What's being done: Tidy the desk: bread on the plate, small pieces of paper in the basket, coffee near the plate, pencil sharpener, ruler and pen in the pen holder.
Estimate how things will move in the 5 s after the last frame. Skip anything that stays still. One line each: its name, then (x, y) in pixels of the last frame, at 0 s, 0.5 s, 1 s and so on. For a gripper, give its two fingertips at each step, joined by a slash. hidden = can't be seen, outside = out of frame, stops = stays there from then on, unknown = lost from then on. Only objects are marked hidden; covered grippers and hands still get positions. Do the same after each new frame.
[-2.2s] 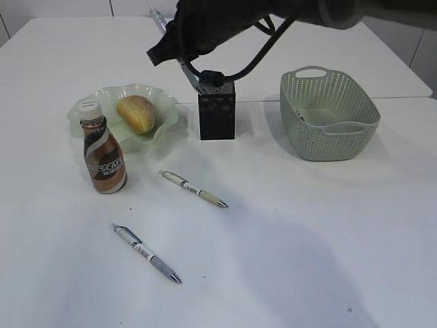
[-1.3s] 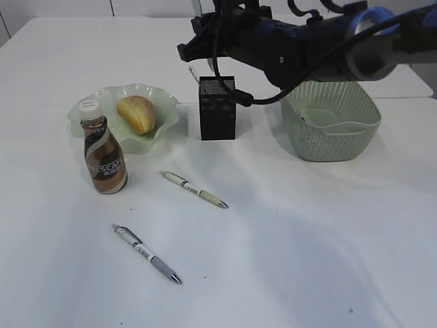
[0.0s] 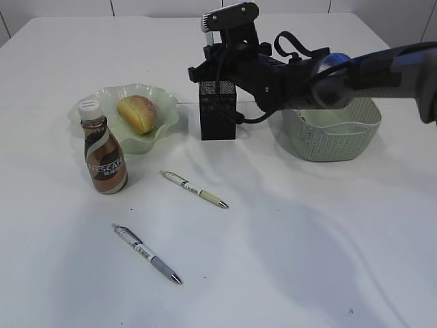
blue and clear pen: (213, 53) (216, 58) (217, 65) (215, 80) (213, 94) (213, 94) (213, 94) hidden hidden hidden hidden
robot's right gripper: (212, 55)/(218, 53) (215, 66)/(220, 64) (215, 63)/(220, 62) (209, 71)/(226, 66) (208, 68)/(226, 63) (213, 60)/(232, 54) (223, 67)/(243, 61) (196, 99)/(213, 87) (188, 156)/(203, 143) (179, 167)/(193, 154) (173, 171)/(187, 159)

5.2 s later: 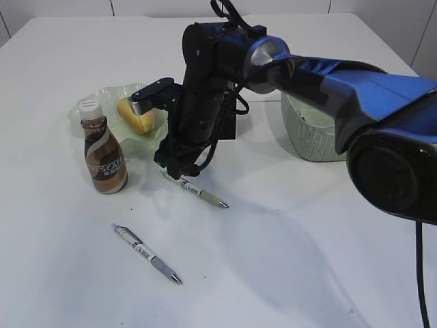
cream pen: (194, 189) (194, 189) (194, 189) (194, 189) (194, 189) (194, 189) (194, 187) (193, 181) (193, 175) (194, 156) (195, 137)
robot's right gripper: (173, 175)/(186, 163) (177, 179)/(190, 167) (179, 184)/(192, 172) (181, 186)/(194, 174) (182, 192)/(194, 179) (182, 193)/(195, 180) (186, 190)/(193, 183) (190, 188)/(193, 184) (188, 177)/(192, 175) (186, 150)/(190, 148) (190, 134)/(194, 132)

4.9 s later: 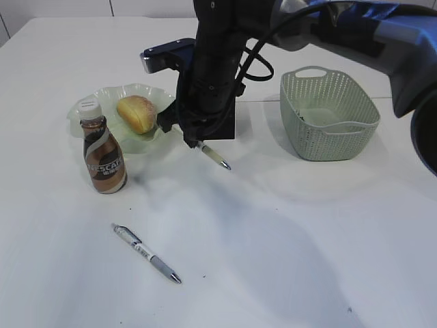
cream pen: (196, 141) (193, 123) (194, 111) (198, 73) (220, 18) (220, 24) (219, 32) (217, 51) (218, 55) (218, 66) (218, 86)
robot's right gripper: (190, 140)/(195, 138) (186, 123)/(191, 121) (190, 115)/(195, 112) (192, 70)/(197, 67) (211, 2)/outside (218, 15)/(223, 13) (214, 25)/(219, 24) (216, 54)/(221, 52) (218, 59)/(222, 58) (217, 65)/(223, 63) (212, 72)/(228, 66)

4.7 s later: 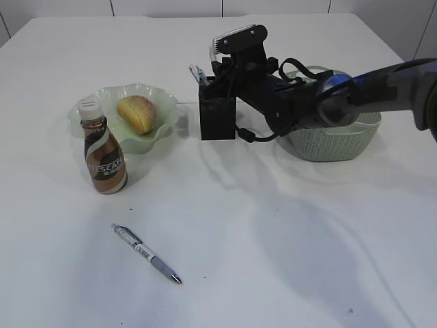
cream pen: (218, 72) (218, 96) (218, 96) (218, 96) (218, 96) (218, 96) (218, 96) (218, 96) hidden hidden (218, 96)
robot's right gripper: (215, 68)/(225, 64) (213, 75)/(229, 69) (221, 61)/(239, 56) (208, 60)/(229, 55) (210, 118)/(231, 111) (190, 162)/(209, 152) (121, 204)/(143, 190) (122, 208)/(143, 195) (123, 235)/(143, 220) (126, 248)/(146, 234) (121, 264)/(141, 248)

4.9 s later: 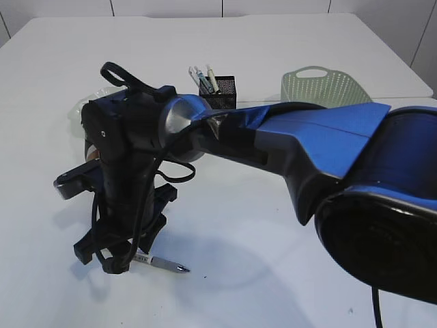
grey and white pen: (148, 259) (148, 259) (149, 257) (149, 256) (147, 251) (136, 221) (130, 187) (152, 124) (188, 60) (206, 18) (206, 3)
robot's right gripper: (118, 265)/(139, 249) (130, 261)/(148, 243) (134, 258)/(147, 243) (137, 260)/(147, 247) (139, 256)/(143, 251) (134, 244)/(138, 239) (121, 185)/(126, 181) (146, 137)/(152, 132) (188, 40)/(193, 37) (208, 2)/outside outside

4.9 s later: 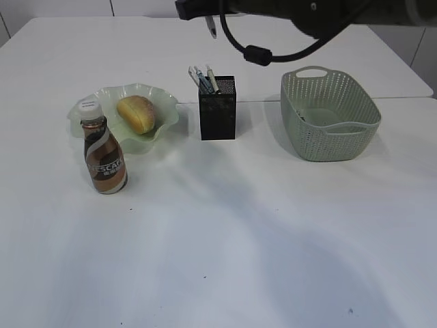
grey and white pen: (205, 0) (208, 13) (207, 26) (210, 49) (220, 59) (222, 65) (225, 89) (227, 95) stops
robot's right gripper: outside (207, 10)/(212, 8) (207, 22)/(211, 20) (211, 53)/(215, 52) (220, 63)/(224, 62) (223, 71)/(227, 70) (217, 78)/(230, 74) (220, 75)/(239, 69) outside outside outside

